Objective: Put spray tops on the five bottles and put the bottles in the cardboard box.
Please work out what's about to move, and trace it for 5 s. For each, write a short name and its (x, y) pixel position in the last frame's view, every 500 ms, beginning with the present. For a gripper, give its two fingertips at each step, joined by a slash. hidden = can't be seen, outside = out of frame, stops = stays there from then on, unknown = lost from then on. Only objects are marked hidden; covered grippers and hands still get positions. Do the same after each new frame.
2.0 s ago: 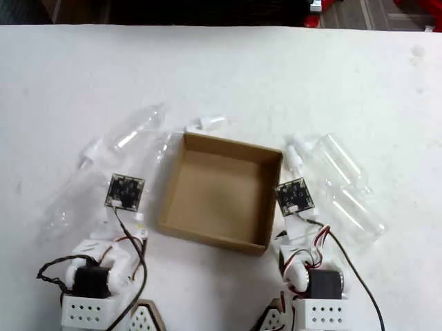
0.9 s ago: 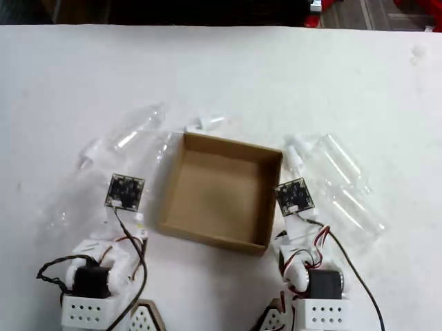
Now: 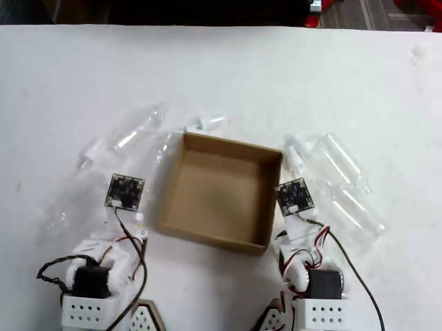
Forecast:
left gripper: (127, 205)/(133, 207) (127, 205)/(133, 207) (127, 205)/(133, 207) (127, 205)/(133, 207) (127, 205)/(133, 207) (127, 205)/(133, 207) (108, 195)/(115, 196) (90, 185)/(96, 185) (58, 181)/(64, 180) (19, 189)/(26, 188) (31, 208)/(42, 198)

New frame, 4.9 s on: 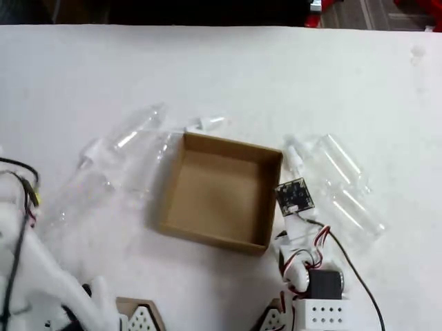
clear plastic bottle: (75, 205) (75, 205) (75, 205) (77, 200) (79, 200) (81, 204) (83, 208) (69, 196) (49, 149) (83, 164) (133, 159)
white spray top: (90, 153) (90, 153) (90, 153) (90, 154) (90, 156) (92, 163) (95, 169) (90, 168) (71, 109) (131, 115) (186, 111)
left gripper: (29, 205)/(39, 200) (38, 222)/(55, 188) (48, 226)/(76, 183) (48, 224)/(71, 181) (48, 220)/(67, 182) (48, 215)/(62, 187) (48, 210)/(58, 191) (37, 192)/(46, 177) (20, 101)/(33, 92) (57, 107)/(77, 103) (116, 106)/(136, 105)

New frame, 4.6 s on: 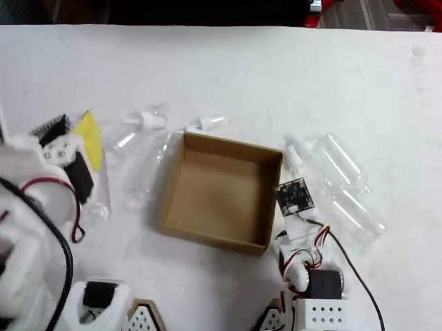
clear plastic bottle: (93, 171) (143, 156) (193, 141) (201, 154) (198, 147) (198, 149) (197, 152) (194, 157) stops
white spray top: (147, 121) (196, 109) (245, 97) (256, 121) (247, 111) (246, 117) (245, 123) (227, 130) stops
left gripper: (67, 114)/(89, 110) (128, 104)/(148, 104) (189, 94)/(207, 98) (198, 117)/(213, 120) (195, 109)/(211, 112) (197, 113)/(212, 117) (199, 117)/(213, 121) (193, 113)/(214, 117) (160, 99)/(184, 99) (123, 109)/(151, 107) (107, 104)/(133, 104)

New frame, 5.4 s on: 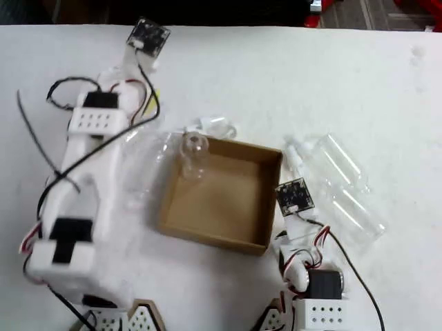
clear plastic bottle: (135, 132) (135, 132) hidden hidden hidden hidden (103, 90) (96, 157) (142, 178) (179, 185) (178, 197)
left gripper: (133, 92)/(158, 93) (143, 99)/(167, 105) (150, 102)/(174, 112) (153, 107)/(171, 114) (150, 98)/(167, 105) (135, 64)/(151, 69) (103, 22)/(124, 23) (88, 92)/(111, 96) (130, 130)/(148, 133) (173, 146)/(188, 150) (175, 162)/(190, 165)

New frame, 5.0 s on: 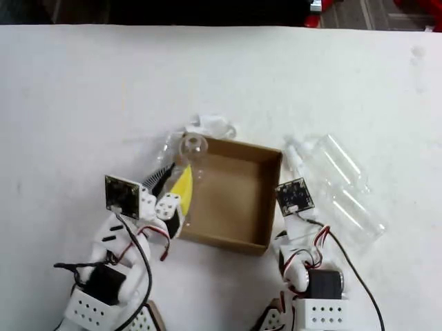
clear plastic bottle: (178, 197) (178, 199) (179, 207) stops
clear plastic bottle: (150, 167) (150, 167) (150, 167) (150, 167) (150, 167) (150, 167) (144, 171) (134, 179) (125, 187) stops
left gripper: (175, 162)/(190, 165) (173, 165)/(189, 168) (170, 183)/(207, 193) (136, 165)/(178, 171) (117, 149)/(163, 153) (123, 153)/(165, 162) (125, 156)/(162, 171) (119, 150)/(153, 168) (114, 145)/(144, 165) (120, 149)/(150, 169) (126, 154)/(157, 173)

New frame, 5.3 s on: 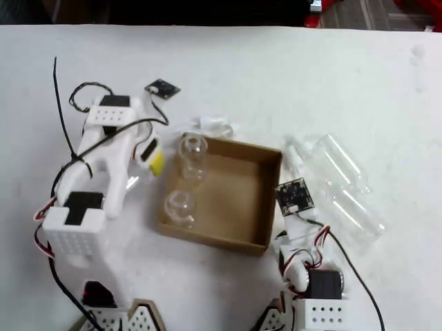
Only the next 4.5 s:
clear plastic bottle: (122, 185) (123, 182) (119, 167) (155, 159) (219, 162) (238, 165) (230, 177) (226, 176) (227, 175) (231, 172)
left gripper: (127, 156)/(157, 175) (132, 158)/(153, 172) (130, 141)/(145, 152) (158, 121)/(176, 130) (211, 107)/(233, 111) (233, 123)/(251, 129) (231, 147)/(247, 156) (227, 148)/(243, 157) (227, 148)/(244, 157) (231, 145)/(246, 154)

